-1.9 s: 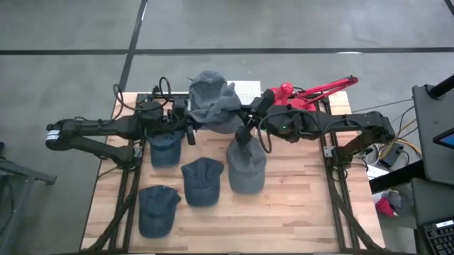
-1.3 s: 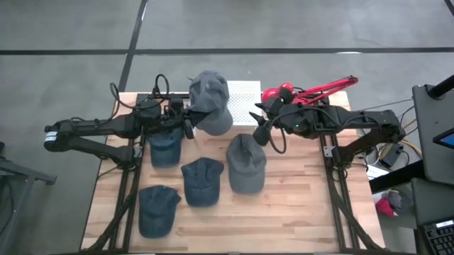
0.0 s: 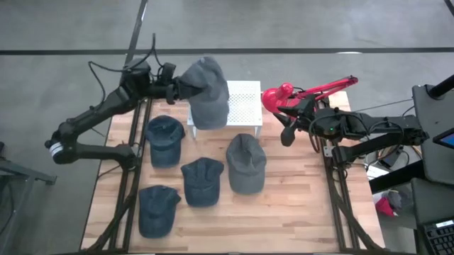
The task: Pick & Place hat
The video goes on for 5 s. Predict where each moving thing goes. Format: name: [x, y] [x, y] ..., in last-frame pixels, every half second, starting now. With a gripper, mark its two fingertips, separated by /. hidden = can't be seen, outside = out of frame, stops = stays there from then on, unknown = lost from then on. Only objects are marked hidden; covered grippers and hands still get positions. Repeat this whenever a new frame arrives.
robot's right gripper: [273, 114]/[276, 109] [272, 115]/[275, 111] [273, 114]/[275, 111] [272, 114]/[275, 110] [272, 113]/[274, 110] [272, 113]/[275, 110] [268, 112]/[270, 109] [249, 98]/[251, 95] [235, 93]/[239, 86] [224, 82]/[228, 75] [224, 75]/[228, 68]

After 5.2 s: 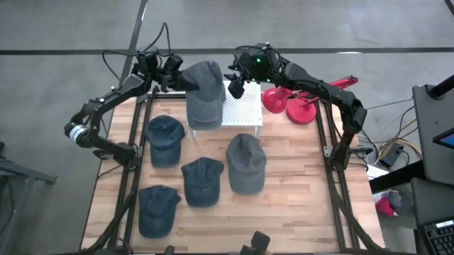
gray baseball cap: [204, 91] [201, 80] [201, 76] [201, 75] [201, 75] [201, 75] [203, 75] [203, 74] [203, 74] [200, 70] [206, 74]
robot's left gripper: [198, 88]/[198, 88] [195, 83]/[195, 83] [194, 82]/[194, 82] [194, 82]/[194, 82] [194, 82]/[194, 82] [195, 82]/[195, 82] [196, 83]/[196, 83] [196, 83]/[196, 83] [197, 82]/[194, 84] [191, 78]/[187, 81] [189, 77]/[186, 80]
robot's right gripper: [224, 75]/[228, 68] [224, 73]/[227, 66] [223, 70]/[226, 63] [221, 67]/[223, 60] [220, 75]/[221, 68] [219, 76]/[219, 70] [215, 76]/[215, 70] [215, 73]/[215, 73] [215, 72]/[215, 72] [218, 70]/[218, 70] [218, 69]/[218, 69]

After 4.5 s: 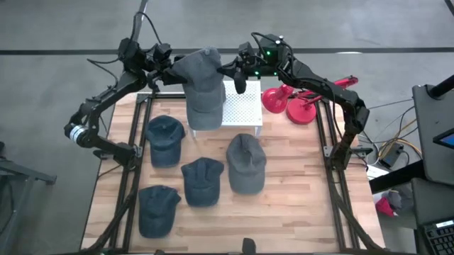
gray baseball cap: [200, 70] [206, 74] [209, 77] [207, 78] [205, 80] [202, 83] [199, 87] [193, 93] [197, 94] [199, 97] [202, 97]
robot's left gripper: [191, 78]/[187, 81] [189, 77]/[186, 80] [186, 73]/[183, 75] [183, 62]/[180, 65] [179, 65]/[176, 68] [176, 67]/[173, 71] [165, 69]/[162, 75] stops
robot's right gripper: [218, 70]/[218, 70] [218, 69]/[218, 69] [221, 70]/[221, 70] [221, 63]/[221, 63] [212, 64]/[212, 64] [203, 73]/[203, 73] [202, 74]/[202, 74] [193, 81]/[193, 81] [196, 83]/[196, 83] [201, 88]/[201, 88] [203, 89]/[203, 89]

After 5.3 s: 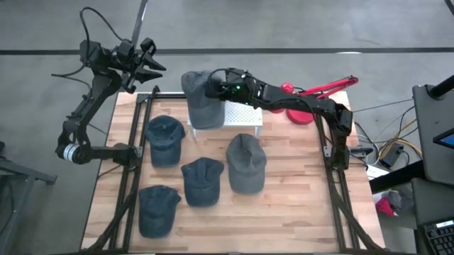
robot's left gripper: [165, 69]/[162, 75] [165, 69]/[162, 75] [165, 69]/[162, 75] [165, 69]/[162, 75] [165, 69]/[162, 75] [165, 69]/[162, 75] [165, 70]/[162, 75] [167, 72]/[164, 77] [167, 79]/[164, 84] [165, 82]/[162, 87] [164, 85]/[160, 91]
robot's right gripper: [205, 87]/[205, 87] [211, 91]/[211, 91] [212, 91]/[215, 91] [223, 94]/[229, 94] [244, 139]/[249, 137] [244, 151]/[253, 148] [244, 156]/[256, 153] [250, 158]/[261, 157] [251, 160]/[260, 160] [256, 162]/[257, 162] [250, 166]/[250, 166]

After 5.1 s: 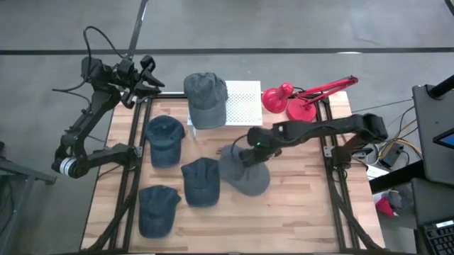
gray baseball cap: [243, 170] [223, 139] [204, 110] [196, 94] [198, 90] [200, 91] [202, 93] stops
robot's right gripper: [249, 163]/[249, 163] [238, 135]/[238, 135] [213, 102]/[213, 102] [210, 84]/[210, 84] [208, 79]/[208, 79] [209, 82]/[209, 82] [211, 83]/[211, 83] [209, 84]/[209, 84] [209, 83]/[210, 84] [208, 83]/[210, 86] [209, 79]/[212, 86]

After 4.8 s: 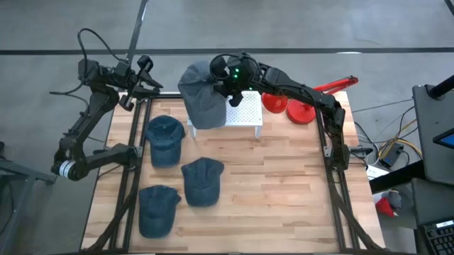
robot's left gripper: [162, 86]/[159, 92] [162, 86]/[159, 92] [162, 86]/[159, 93] [162, 86]/[158, 92] [159, 89]/[156, 94] [159, 87]/[156, 92] [163, 92]/[160, 96] [161, 94]/[159, 97] [165, 97]/[163, 99] [178, 108]/[178, 110] [172, 122]/[174, 123]
robot's right gripper: [208, 81]/[211, 86] [208, 81]/[211, 87] [212, 75]/[214, 81] [217, 65]/[219, 70] [233, 59]/[236, 59] [239, 65]/[240, 65] [239, 75]/[240, 74] [247, 87]/[248, 87] [266, 97]/[266, 97] [279, 101]/[279, 100] [278, 103]/[279, 102]

